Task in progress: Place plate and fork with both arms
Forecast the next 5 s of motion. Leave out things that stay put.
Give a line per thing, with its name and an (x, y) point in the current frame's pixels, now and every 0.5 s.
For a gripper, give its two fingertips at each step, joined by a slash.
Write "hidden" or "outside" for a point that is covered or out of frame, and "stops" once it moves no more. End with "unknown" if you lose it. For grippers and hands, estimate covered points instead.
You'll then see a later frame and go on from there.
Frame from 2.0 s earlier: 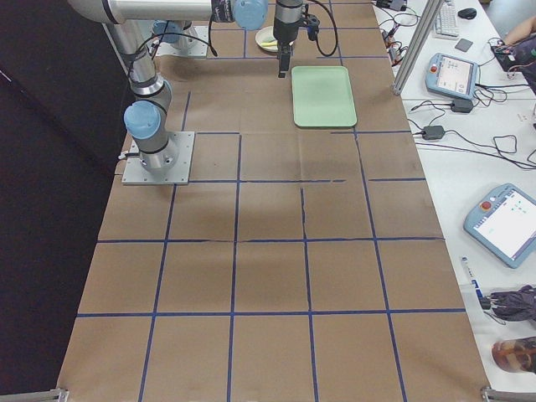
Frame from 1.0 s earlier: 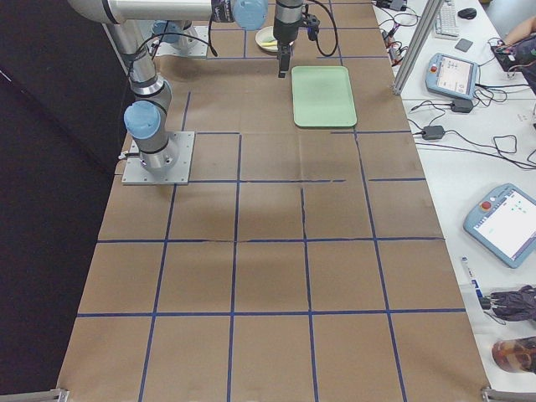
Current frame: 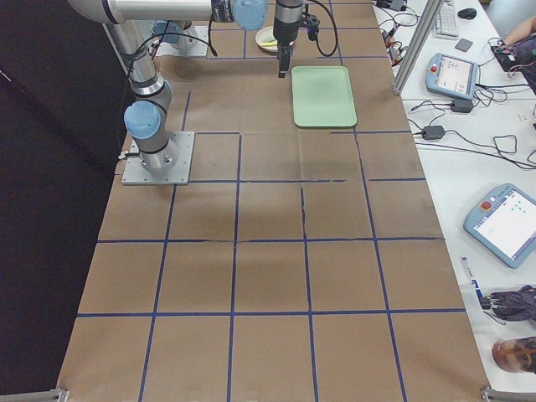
white round plate: (273, 39) (273, 39) (273, 39) (273, 39) (273, 39) (273, 39) (273, 39) (279, 40) (290, 43) (301, 48) (318, 71)
yellow plastic fork: (274, 43) (274, 43) (274, 43) (274, 43) (274, 43) (274, 43) (274, 43) (280, 44) (291, 47) (302, 52) (319, 77)
pale green spoon: (273, 37) (273, 37) (273, 37) (273, 37) (273, 37) (273, 37) (273, 37) (279, 39) (290, 42) (301, 46) (318, 69)
robot's left gripper: (286, 1)/(284, 11) (285, 3)/(283, 12) (290, 5)/(288, 13) (286, 10)/(283, 16) (281, 17)/(280, 22) (279, 22)/(279, 26) (277, 27)/(277, 29) (277, 28)/(277, 28) (283, 26)/(283, 26) (297, 34)/(297, 34) (320, 57)/(320, 57)

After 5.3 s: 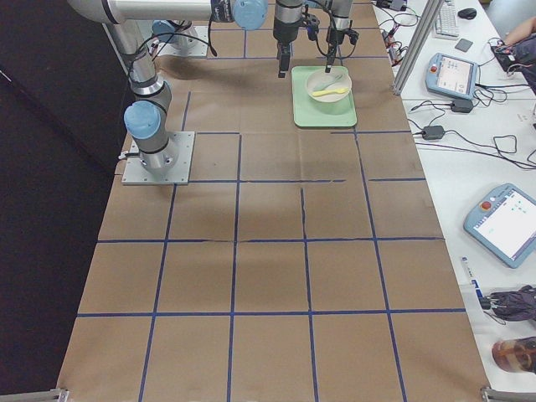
robot's left gripper: (326, 70)/(326, 71) (326, 73)/(326, 73) (324, 72)/(325, 74) (317, 44)/(317, 51) (299, 7)/(298, 17) (275, 0)/(273, 10) stops
robot's right gripper: (280, 60)/(281, 77) (280, 60)/(281, 77) (280, 60)/(281, 77) (284, 61)/(286, 78) (306, 66)/(309, 83) (327, 60)/(332, 75) (333, 60)/(339, 74) (329, 74)/(333, 82) (326, 84)/(329, 91) (324, 90)/(326, 97) (326, 93)/(329, 99)

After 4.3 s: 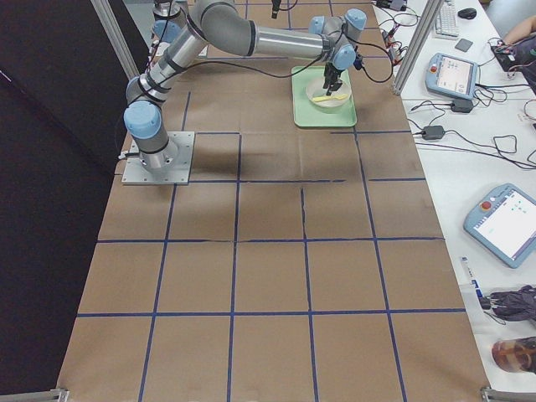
yellow plastic fork: (330, 98) (330, 98) (330, 98) (330, 98) (330, 98) (330, 97) (330, 94) (331, 91) (331, 91) (329, 104) (328, 117)
robot's right gripper: (325, 88)/(327, 95) (324, 92)/(327, 99) (327, 94)/(330, 100) (328, 95)/(330, 100) (328, 95)/(330, 101) (328, 97)/(329, 100) (329, 96)/(330, 98) (330, 90)/(331, 92) (330, 90)/(331, 92) (328, 106)/(329, 109) (327, 116)/(327, 118)

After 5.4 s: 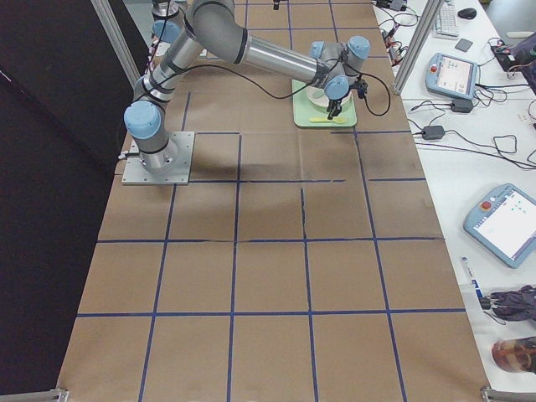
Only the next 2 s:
robot's right gripper: (328, 112)/(329, 118) (325, 91)/(327, 106) (308, 79)/(312, 95) (287, 70)/(289, 87) (283, 67)/(285, 84)

